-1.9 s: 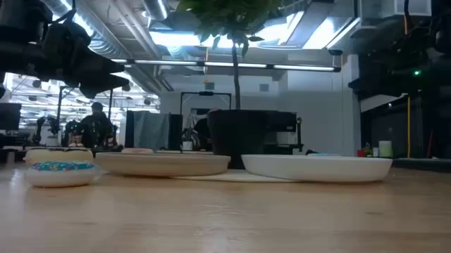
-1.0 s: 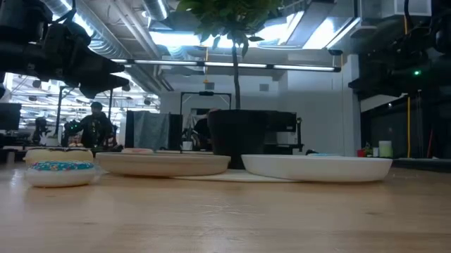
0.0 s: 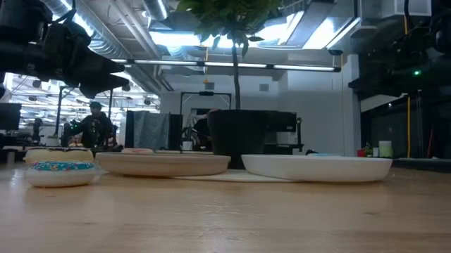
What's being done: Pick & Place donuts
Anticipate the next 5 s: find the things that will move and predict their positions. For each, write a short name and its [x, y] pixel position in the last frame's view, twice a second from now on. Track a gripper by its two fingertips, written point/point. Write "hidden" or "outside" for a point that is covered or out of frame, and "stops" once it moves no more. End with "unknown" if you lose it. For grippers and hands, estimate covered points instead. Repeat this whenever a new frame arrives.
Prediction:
robot's right gripper: [350, 85]/[364, 88] [350, 85]/[364, 88] [350, 85]/[364, 88] [350, 85]/[364, 88] [350, 84]/[364, 88] [349, 65]/[362, 73] [338, 33]/[350, 41] [336, 14]/[343, 24] [334, 1]/[334, 13] outside outside

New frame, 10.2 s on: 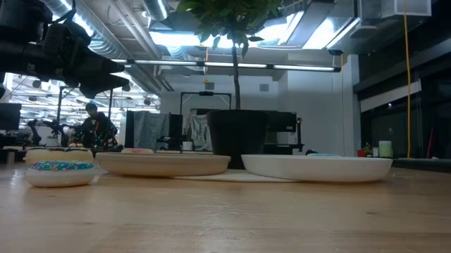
robot's right gripper: outside outside outside outside outside outside outside outside outside outside [396, 11]/[395, 12]

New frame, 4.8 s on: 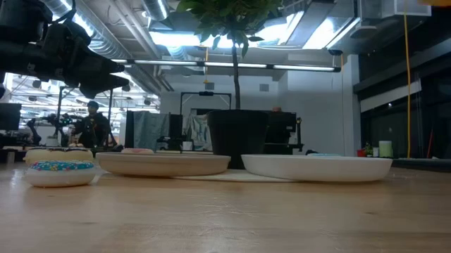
blue frosted donut with sprinkles: [435, 1] [377, 28] [345, 46] [353, 84] [351, 111] [346, 135] [347, 155] [348, 162] stops
robot's right gripper: outside [362, 31]/[361, 32] [344, 49]/[344, 49] [351, 85]/[350, 85] [348, 110]/[348, 110] [344, 134]/[343, 134] [346, 155]/[346, 155] [348, 159]/[346, 159] [350, 159]/[345, 158] [347, 152]/[342, 151] [350, 129]/[349, 131]

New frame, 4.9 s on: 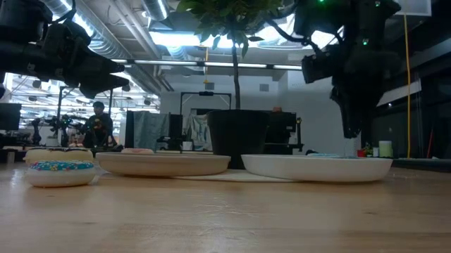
robot's right gripper: [352, 135]/[349, 136] [350, 108]/[350, 113] [363, 72]/[362, 82] [364, 52]/[362, 64] [382, 76]/[379, 87] [349, 67]/[347, 75] [331, 70]/[330, 72] [327, 78]/[325, 77] [316, 90]/[312, 85] [294, 91]/[290, 86] [278, 91]/[274, 89]

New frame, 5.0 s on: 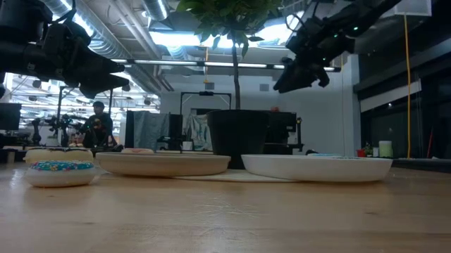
robot's right gripper: [278, 91]/[274, 89] [263, 103]/[258, 102] [252, 123]/[247, 123] [244, 132]/[240, 132] [233, 137]/[233, 141] [231, 146]/[232, 151] [231, 148]/[232, 154] [234, 151]/[235, 156] [234, 153]/[235, 155] [234, 153]/[234, 154] [236, 142]/[237, 142]

